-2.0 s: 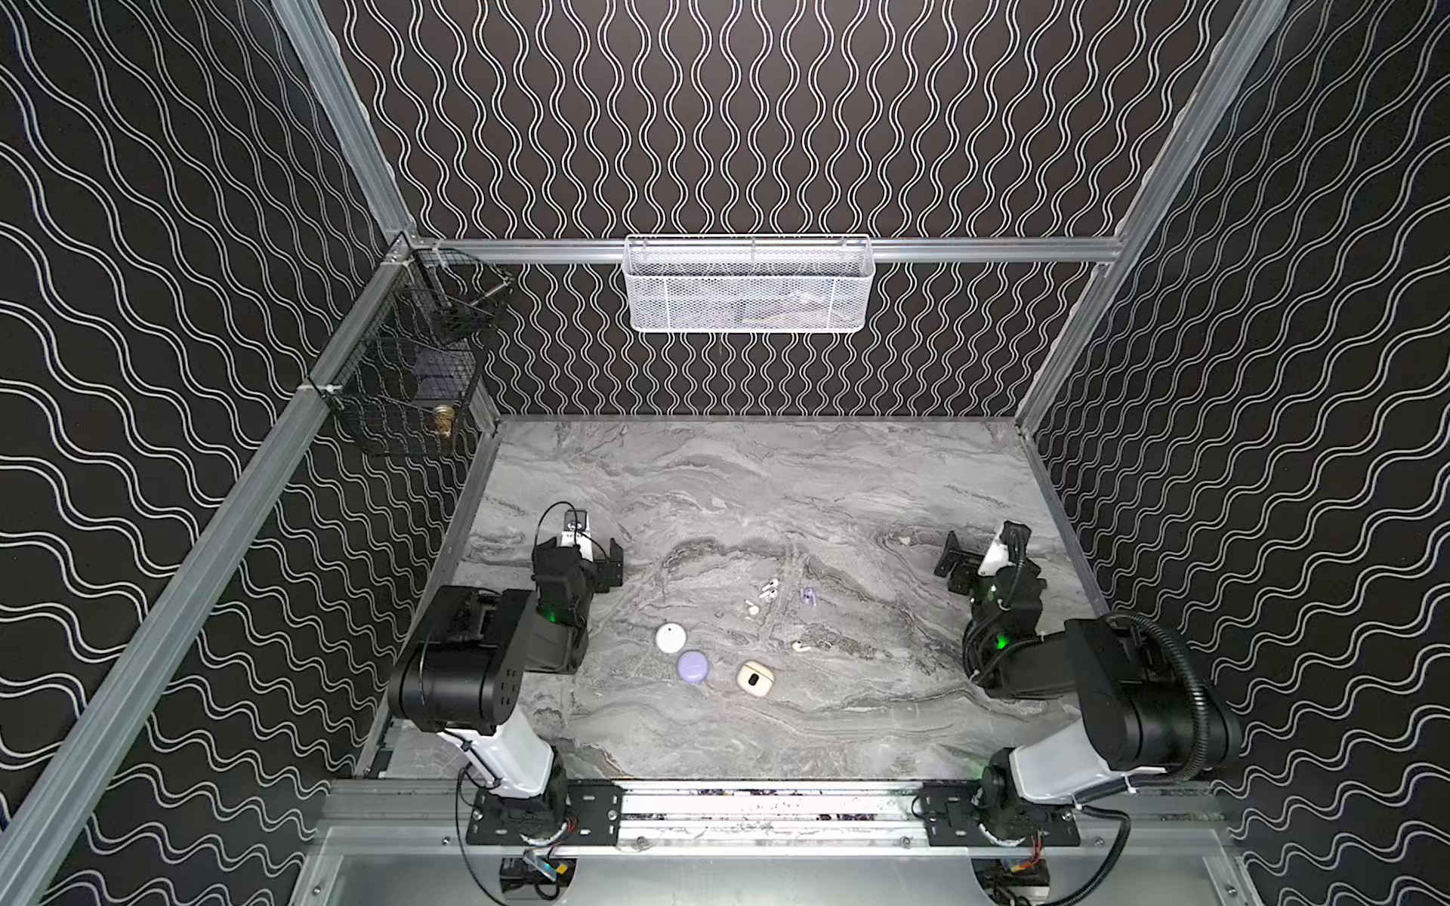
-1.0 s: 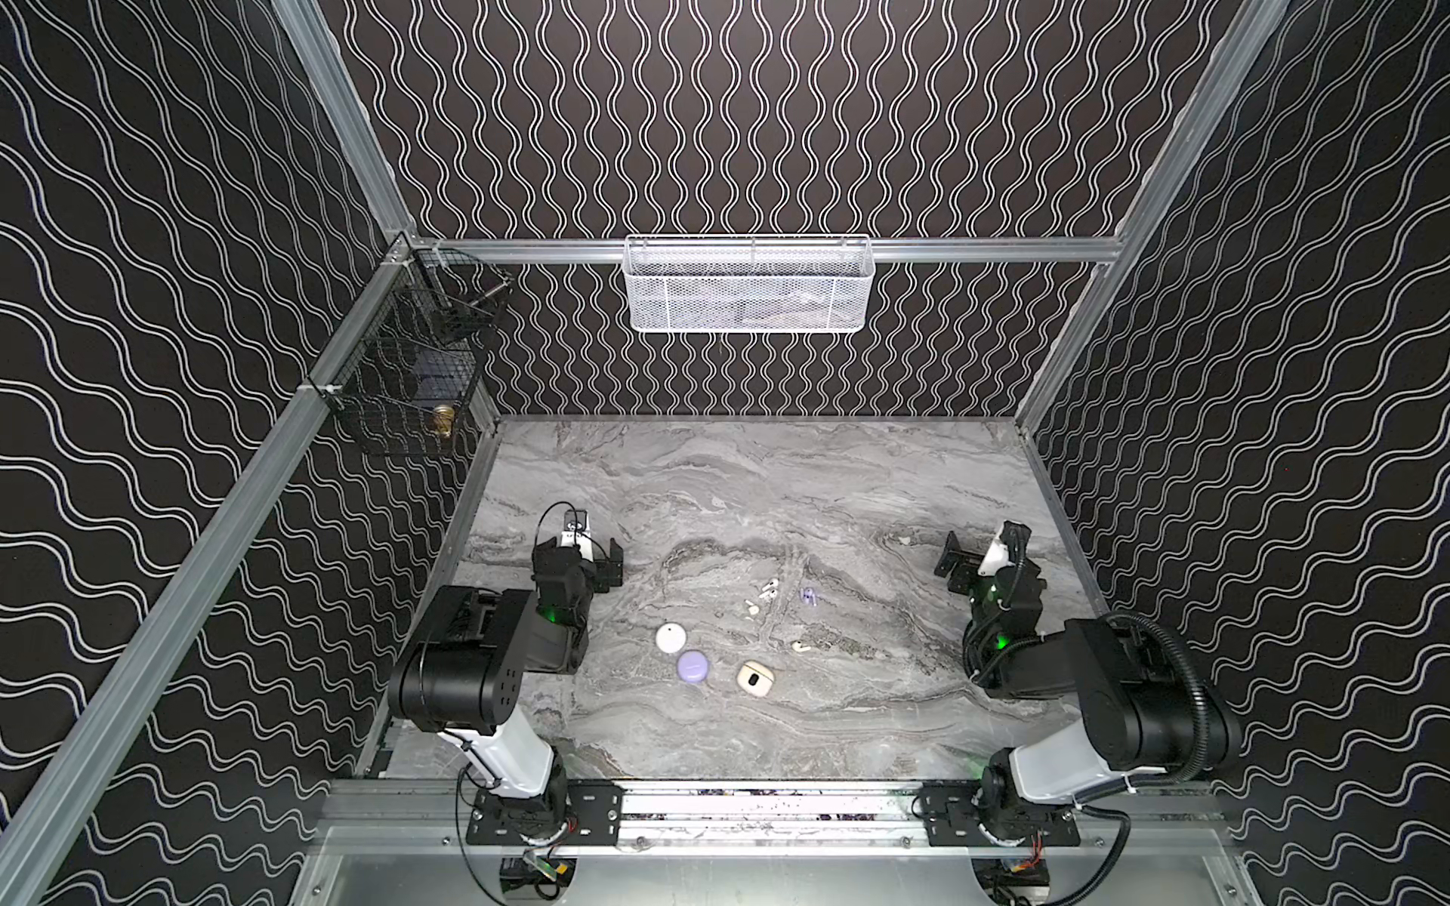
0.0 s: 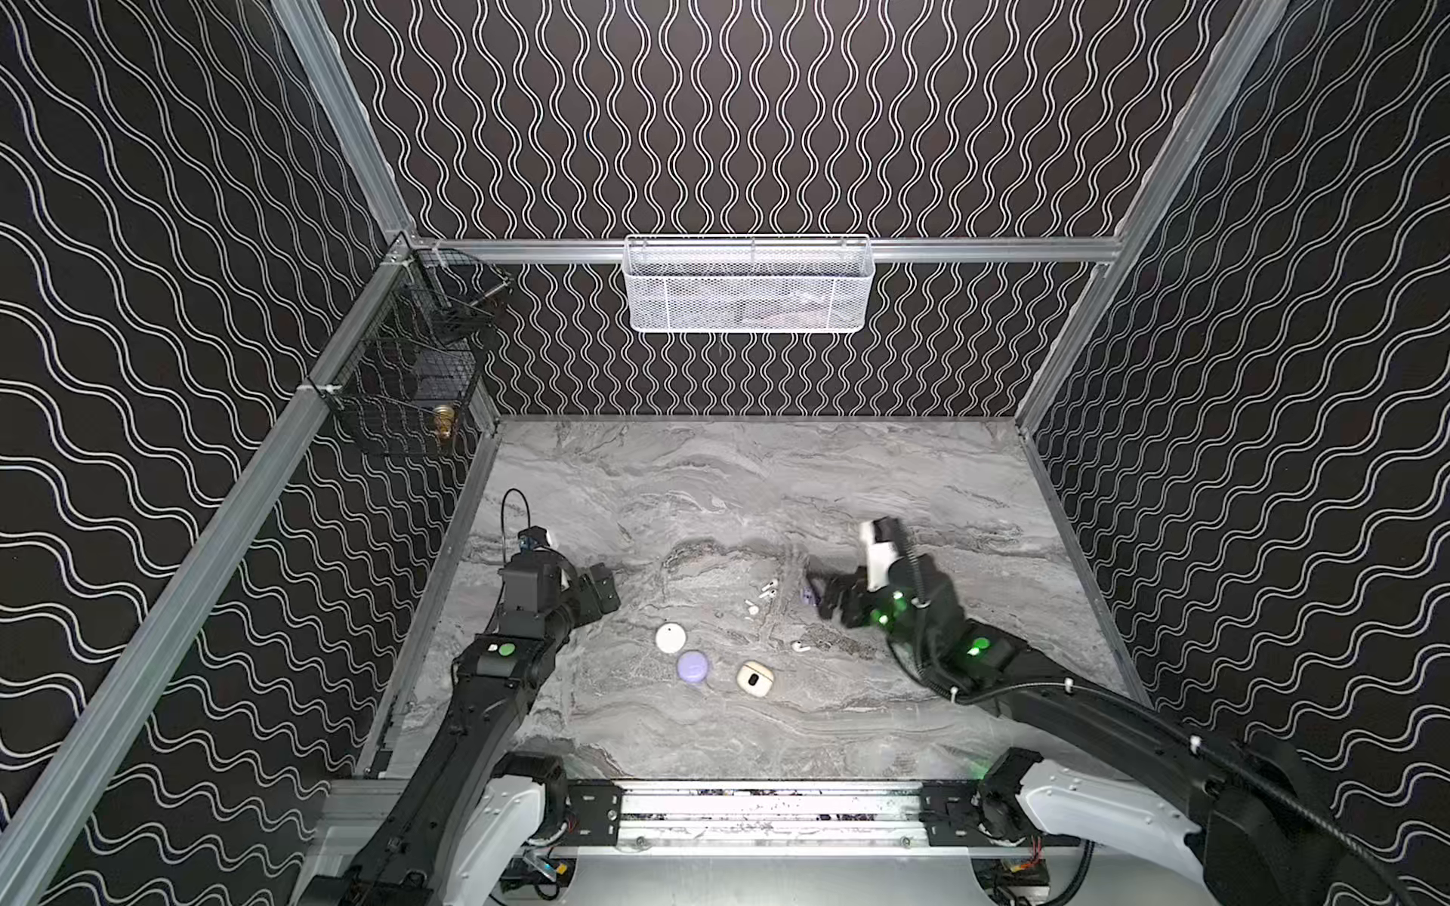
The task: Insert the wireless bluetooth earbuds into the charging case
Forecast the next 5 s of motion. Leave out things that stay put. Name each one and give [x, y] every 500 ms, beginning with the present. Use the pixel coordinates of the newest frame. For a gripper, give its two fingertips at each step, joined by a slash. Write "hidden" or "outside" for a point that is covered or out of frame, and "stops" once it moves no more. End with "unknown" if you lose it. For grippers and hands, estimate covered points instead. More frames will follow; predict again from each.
cream charging case: [754, 677] [754, 677] hidden hidden hidden hidden hidden [779, 569] [777, 562] [768, 559] [761, 559]
robot's left gripper: [556, 593]/[610, 573] [586, 624]/[635, 609] [591, 624]/[637, 611] [592, 622]/[636, 609] [592, 621]/[636, 609] [585, 620]/[635, 605] [595, 534]/[645, 522] [669, 522]/[694, 532] [724, 541]/[747, 560] [733, 552]/[754, 571] [745, 555]/[763, 572]
robot's right gripper: [809, 574]/[856, 567] [746, 674]/[791, 642] [730, 694]/[767, 661] [726, 709]/[755, 678] [728, 702]/[756, 675] [734, 696]/[753, 677] [731, 564]/[749, 543] [768, 588]/[783, 560] [762, 565]/[779, 539] [753, 568]/[770, 541] [747, 571]/[763, 544]

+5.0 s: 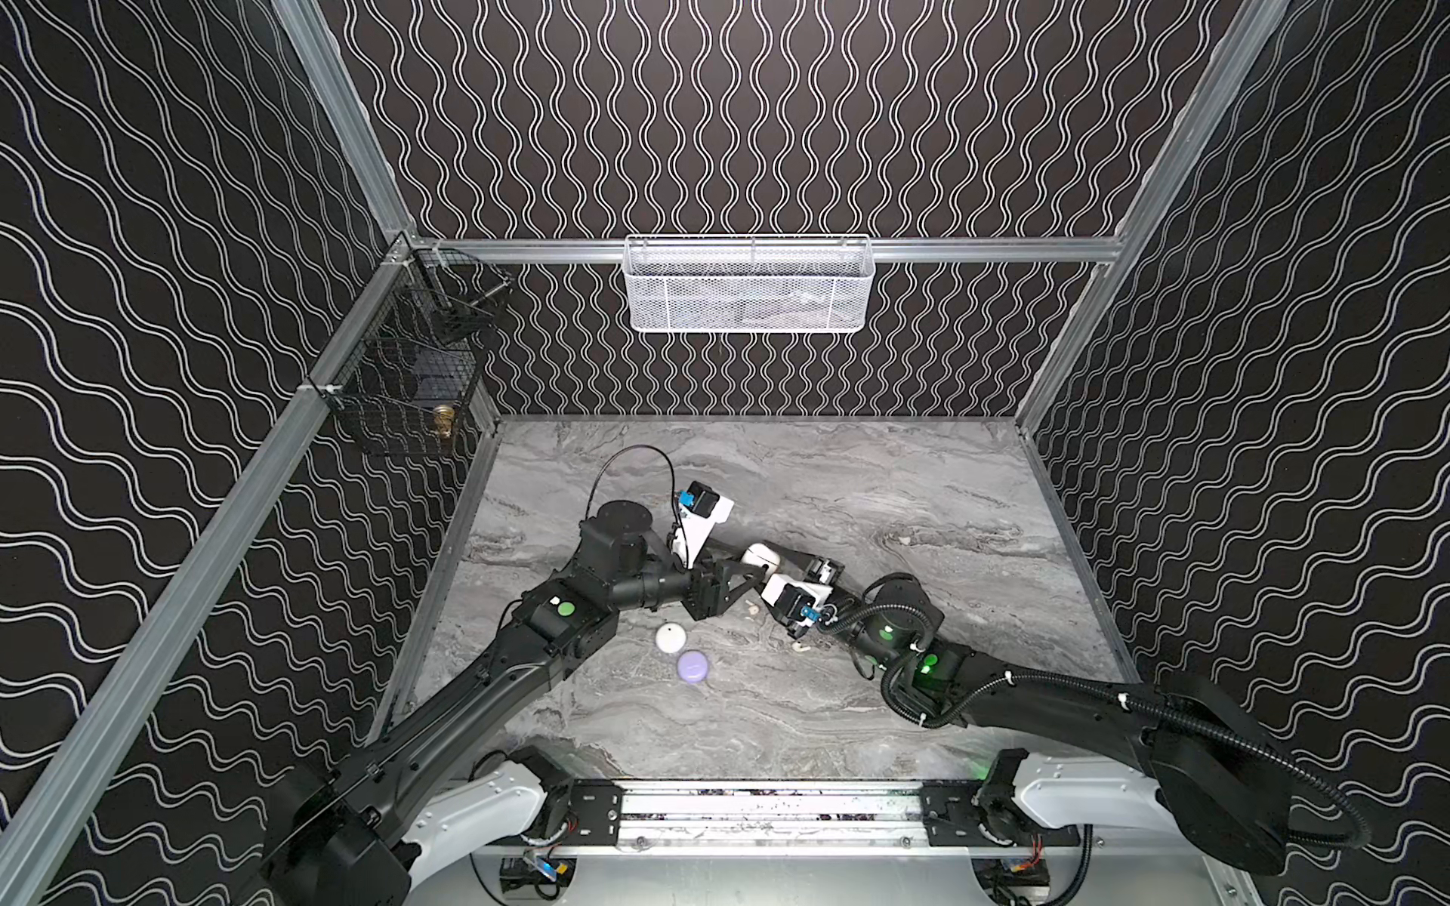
cream charging case: [761, 559] [759, 557] [757, 562] [757, 560] [757, 558] [754, 557] [756, 556] [762, 564] [747, 600] [744, 621] [748, 627]
robot's left gripper: [745, 555]/[763, 572] [752, 559]/[768, 575] [757, 558]/[769, 570] [748, 556]/[763, 571] [754, 556]/[765, 567] [754, 557]/[765, 567] [753, 556]/[766, 569] [762, 564]/[767, 570] [739, 594]/[744, 606] [746, 621]/[748, 634] [751, 624]/[753, 639]
robot's right gripper: [747, 571]/[763, 544] [746, 569]/[761, 542] [741, 574]/[756, 547] [740, 564]/[757, 538] [743, 567]/[759, 540] [741, 569]/[757, 543] [742, 565]/[759, 539] [746, 581]/[777, 534] [797, 626]/[832, 574] [784, 647]/[806, 597] [772, 639]/[788, 598]

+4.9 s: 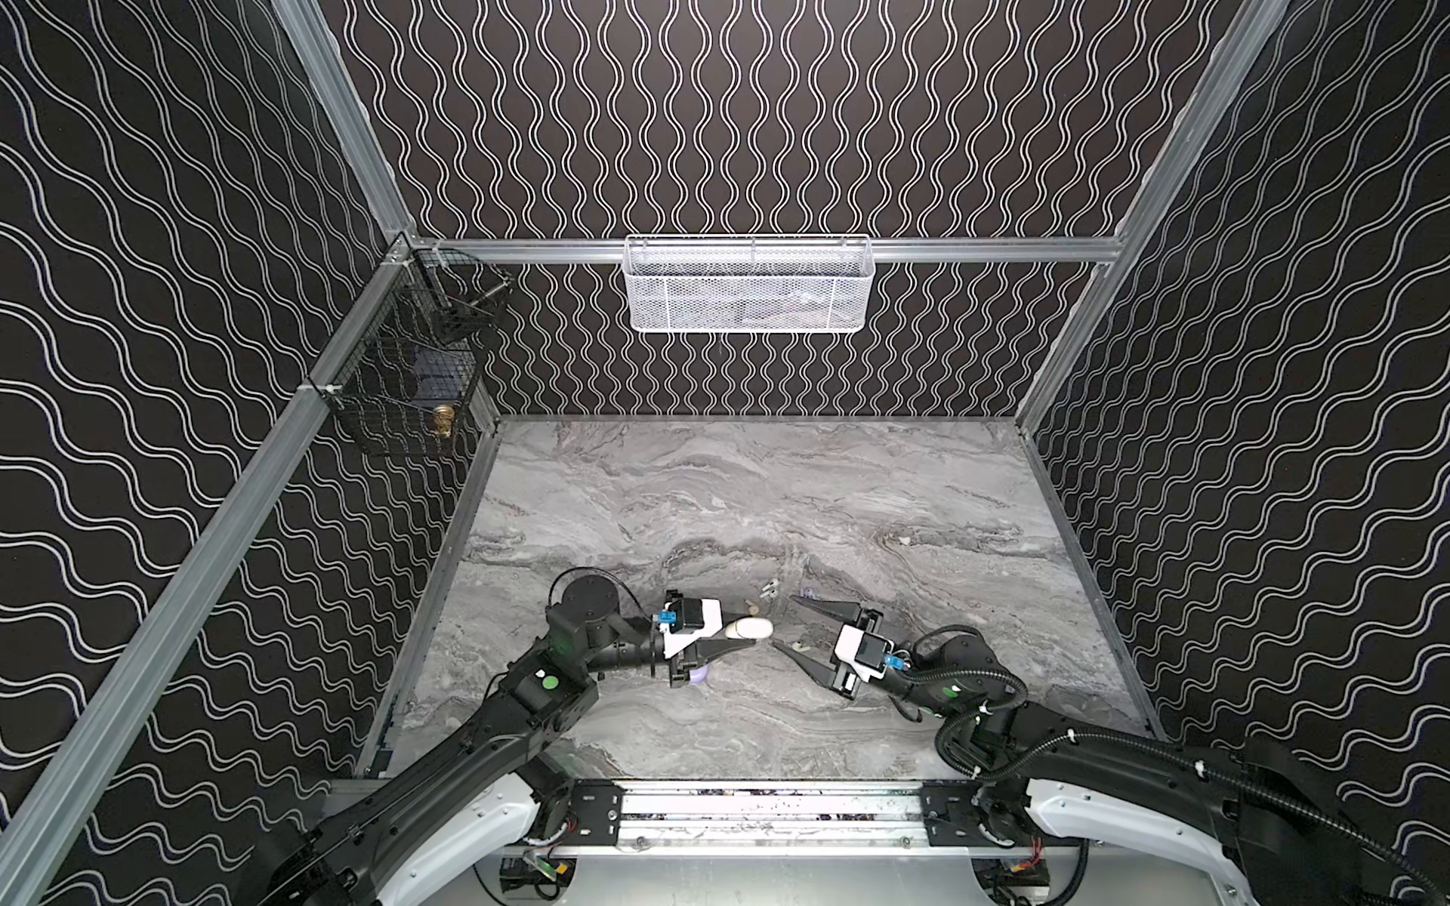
cream charging case: [748, 627] [748, 624] [749, 621] [750, 618] [737, 596] [723, 574] [712, 567] [707, 574] stops
robot's left gripper: [751, 624]/[753, 638] [751, 623]/[753, 637] [753, 623]/[755, 637] [750, 622]/[753, 636] [746, 614]/[749, 628] [719, 573]/[726, 582] [707, 573]/[715, 580] [711, 583]/[718, 590] stops
robot's right gripper: [775, 640]/[792, 599] [764, 630]/[780, 592] [773, 607]/[788, 579] [769, 599]/[784, 572] [766, 588]/[788, 552] [837, 552]/[867, 549] [792, 607]/[820, 607] [780, 633]/[810, 631] [771, 653]/[799, 650] [778, 652]/[809, 649] [783, 646]/[813, 640]

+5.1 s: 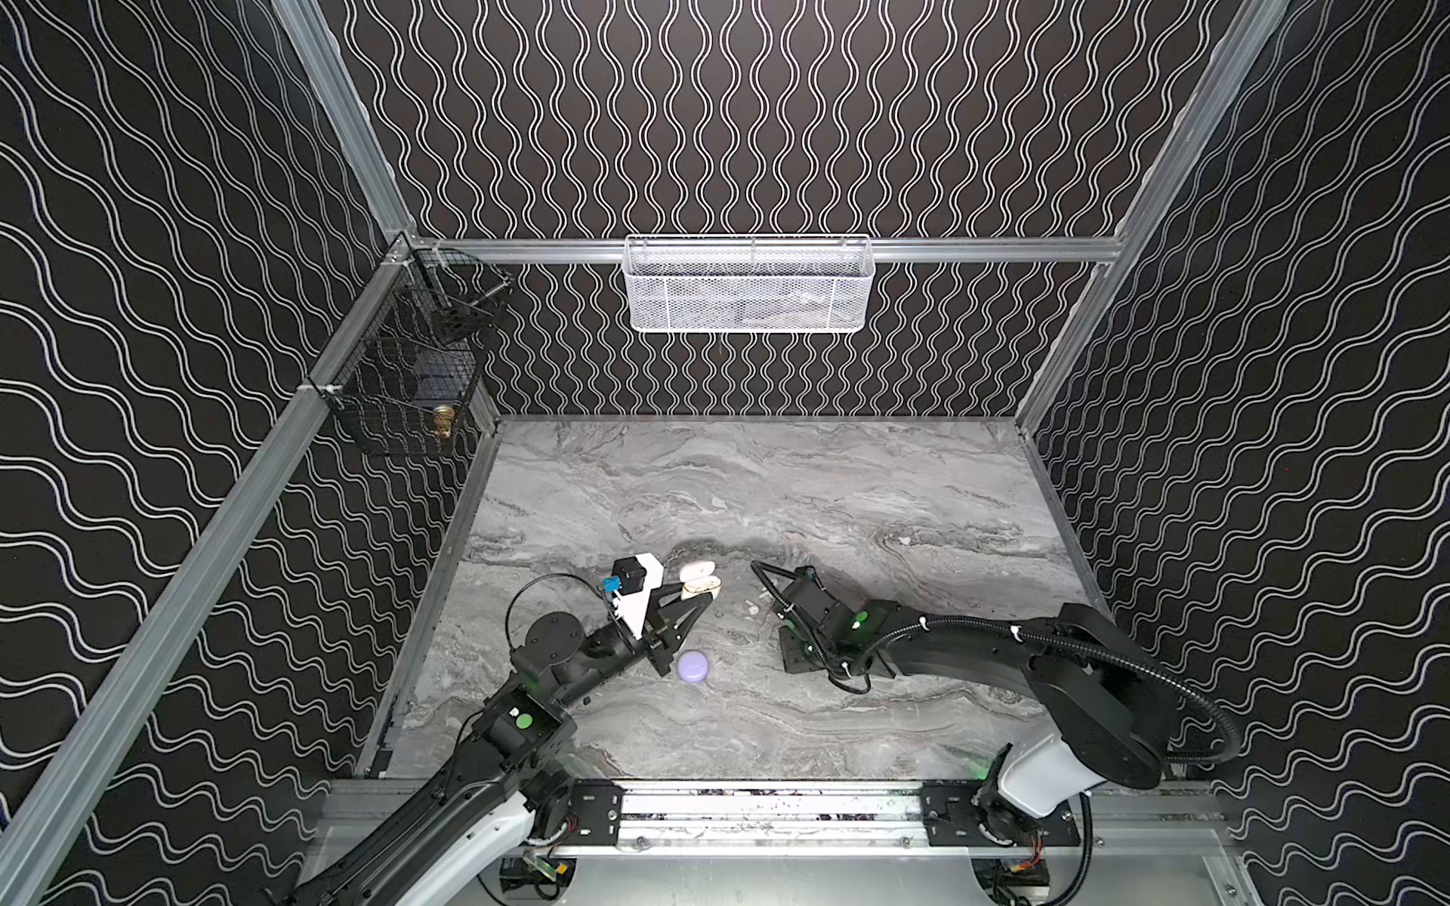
cream earbud: hidden hidden hidden hidden hidden hidden hidden hidden hidden [779, 550] [750, 574]
robot's right gripper: [783, 648]/[812, 642] [777, 646]/[802, 638] [779, 643]/[802, 632] [780, 652]/[800, 641] [783, 654]/[801, 645] [786, 654]/[800, 647] [788, 653]/[799, 648] [793, 650]/[796, 648] [796, 601]/[801, 600] [796, 552]/[800, 551] [746, 585]/[749, 581]

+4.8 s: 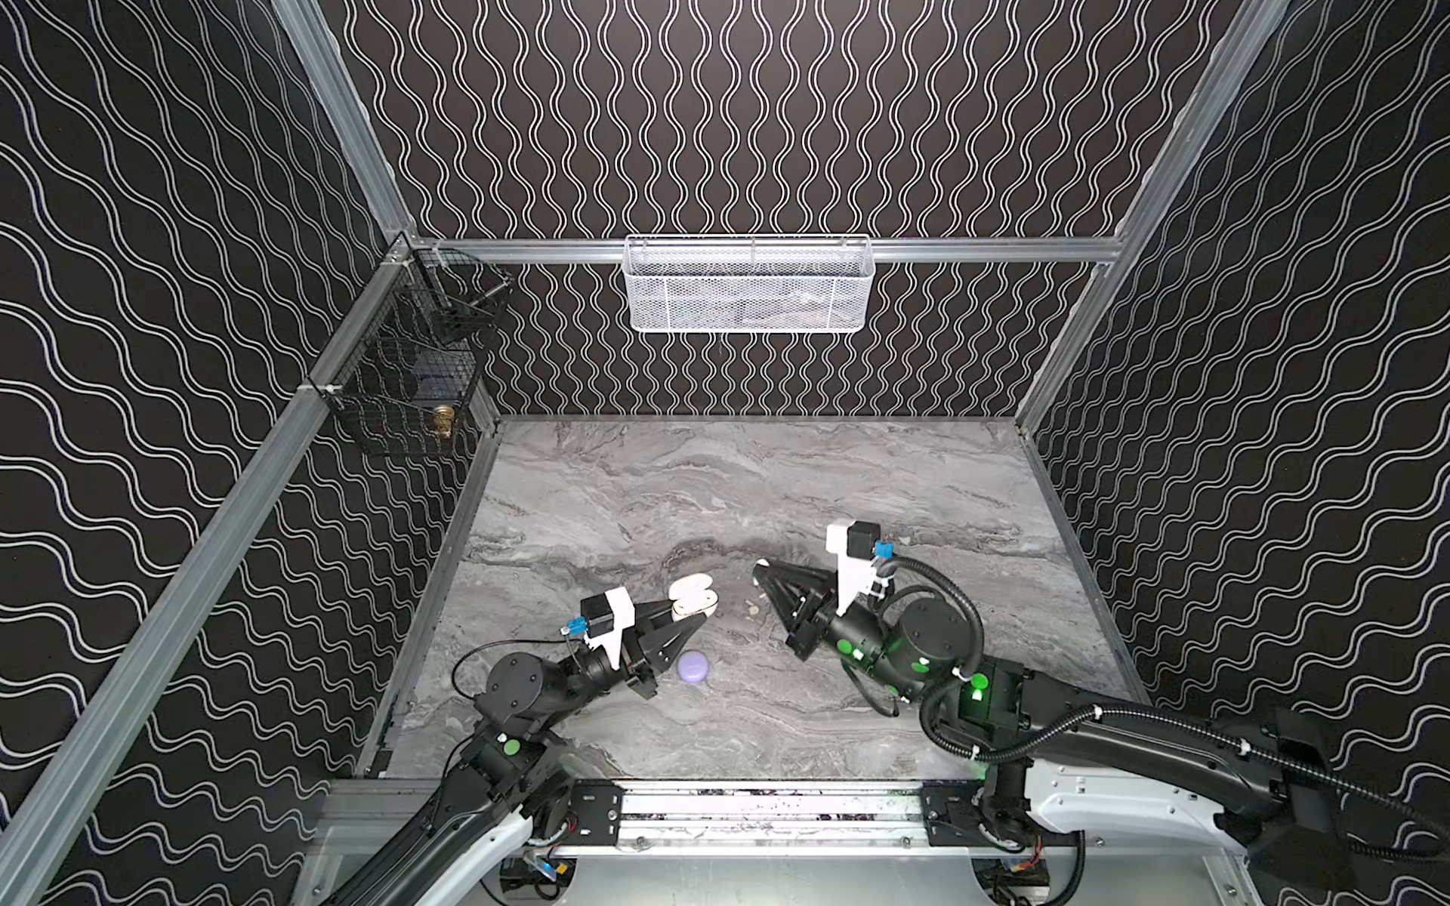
cream earbud: [761, 564] [734, 588] [717, 601] [712, 602] [709, 605] [705, 606] stops
robot's right gripper: [760, 566]/[763, 563] [728, 600]/[730, 595] [715, 607]/[718, 602] [712, 602]/[715, 597] [709, 610]/[716, 598] [729, 614]/[743, 589] [723, 576]/[731, 570] [719, 591]/[722, 587] [716, 599]/[720, 596] [711, 606]/[715, 602] [698, 610]/[702, 605]

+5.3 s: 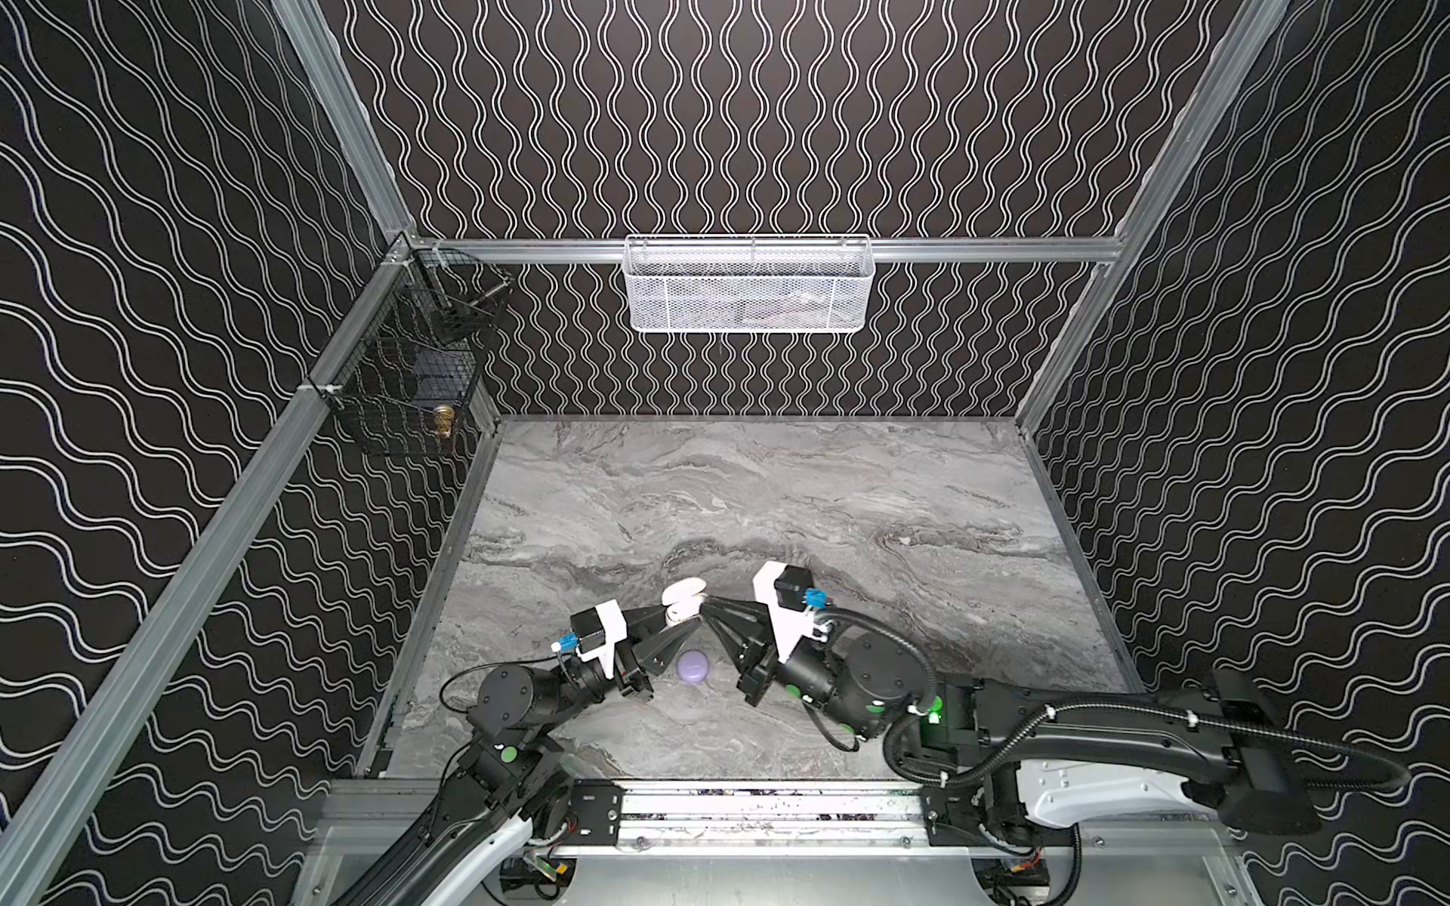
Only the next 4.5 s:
cream charging case: [684, 600] [689, 605] [669, 577] [648, 550] stops
cream earbud: [696, 602] [700, 607] [680, 579] [660, 552] stops
robot's left gripper: [690, 605]/[697, 617] [692, 607]/[698, 620] [684, 577]/[692, 585] [649, 553]/[657, 557] stops
robot's right gripper: [703, 606]/[708, 600] [763, 548]/[772, 544] [761, 570]/[780, 567] [736, 604]/[763, 598] [740, 615]/[764, 609] [748, 610]/[762, 606] [748, 608]/[755, 607] [738, 656]/[744, 652] [743, 665]/[764, 655] [759, 652]/[777, 645]

